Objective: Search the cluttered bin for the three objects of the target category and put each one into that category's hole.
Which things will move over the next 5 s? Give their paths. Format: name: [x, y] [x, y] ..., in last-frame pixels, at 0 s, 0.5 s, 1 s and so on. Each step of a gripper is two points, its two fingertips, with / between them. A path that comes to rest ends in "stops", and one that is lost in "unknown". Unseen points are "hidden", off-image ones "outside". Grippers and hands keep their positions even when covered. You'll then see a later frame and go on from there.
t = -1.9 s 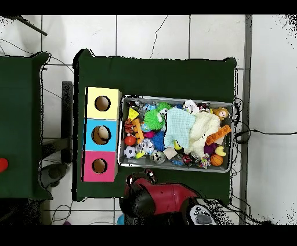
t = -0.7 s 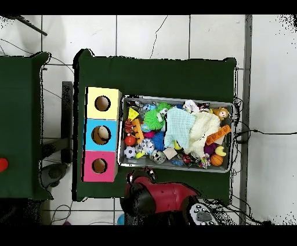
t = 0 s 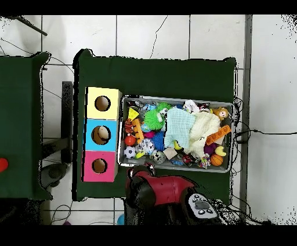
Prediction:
gripper: [138, 165]/[146, 162] [138, 165]/[146, 162] [139, 163]/[147, 161] [143, 156]/[152, 154] [144, 150]/[153, 148] [141, 145]/[150, 143] [139, 145]/[147, 142] [143, 145]/[151, 141] [143, 142]/[151, 138] [142, 142]/[149, 138] [140, 140]/[147, 136]

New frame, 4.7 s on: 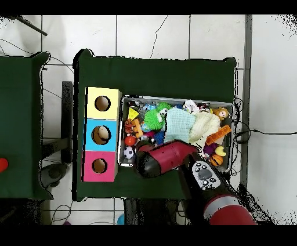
gripper: [141, 142]/[149, 137] [139, 139]/[146, 134] [139, 139]/[146, 133] [139, 138]/[146, 133] [139, 138]/[146, 133] [141, 137]/[143, 135] [141, 137]/[143, 135] [141, 137]/[143, 135] [142, 138]/[144, 136] [147, 138]/[147, 138] [149, 136]/[149, 136]

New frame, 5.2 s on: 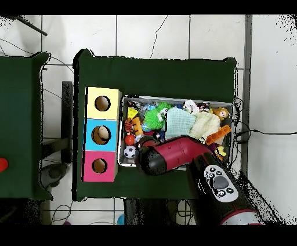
gripper: [149, 136]/[149, 136] [144, 138]/[148, 136] [138, 142]/[145, 137] [138, 142]/[145, 136] [140, 139]/[148, 134] [134, 143]/[141, 138] [132, 143]/[138, 137] [135, 142]/[142, 136] [140, 138]/[147, 133] [139, 139]/[146, 134] [140, 140]/[145, 136]

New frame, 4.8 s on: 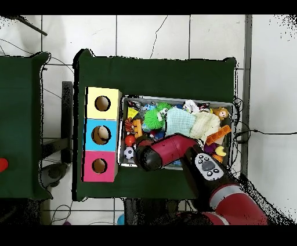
gripper: [139, 140]/[146, 135] [141, 138]/[143, 137] [141, 138]/[143, 137] [144, 137]/[144, 137] [144, 140]/[152, 136] [144, 139]/[152, 135] [139, 141]/[147, 136] [138, 145]/[145, 140] [150, 148]/[157, 143] [152, 152]/[159, 148] [147, 152]/[154, 147]

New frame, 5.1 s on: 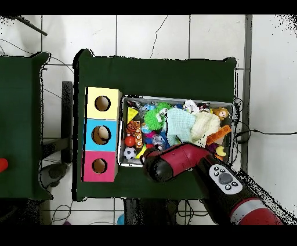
gripper: [148, 152]/[155, 147] [147, 152]/[154, 147] [149, 152]/[156, 147] [151, 150]/[159, 146] [151, 148]/[160, 144] [153, 149]/[161, 144] [154, 147]/[162, 142] [155, 146]/[163, 141] [154, 144]/[162, 140] [154, 141]/[162, 137] [158, 134]/[166, 129]

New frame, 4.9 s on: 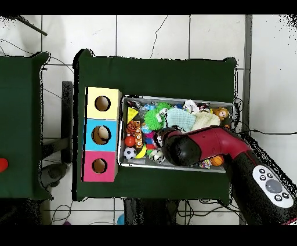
gripper: [159, 132]/[167, 128] [163, 131]/[172, 127] [164, 132]/[172, 127] [158, 132]/[165, 127] [152, 134]/[159, 129] [153, 135]/[160, 129] [163, 135]/[171, 130] [160, 135]/[168, 131] [155, 136]/[163, 131] stops

